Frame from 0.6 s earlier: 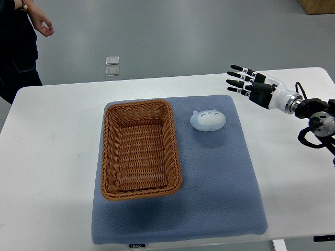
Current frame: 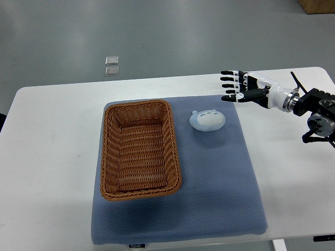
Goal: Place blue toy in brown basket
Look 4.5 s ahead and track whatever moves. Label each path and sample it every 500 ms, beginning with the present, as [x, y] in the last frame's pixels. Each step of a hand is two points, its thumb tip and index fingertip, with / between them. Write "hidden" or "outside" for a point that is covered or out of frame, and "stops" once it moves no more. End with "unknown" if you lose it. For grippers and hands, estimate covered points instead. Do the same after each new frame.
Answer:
blue plush toy: [208, 120] [208, 120] [208, 120] [200, 116] [180, 106] [161, 111] [142, 139] [130, 147] [132, 155] [132, 155]
right robot hand: [222, 98]/[221, 73] [217, 110]/[211, 85] [211, 122]/[200, 98] [200, 124]/[187, 100] [180, 110]/[171, 87] [160, 114]/[153, 91] [141, 141]/[132, 120] [142, 147]/[120, 111] [178, 107]/[173, 76] [221, 86]/[208, 69]

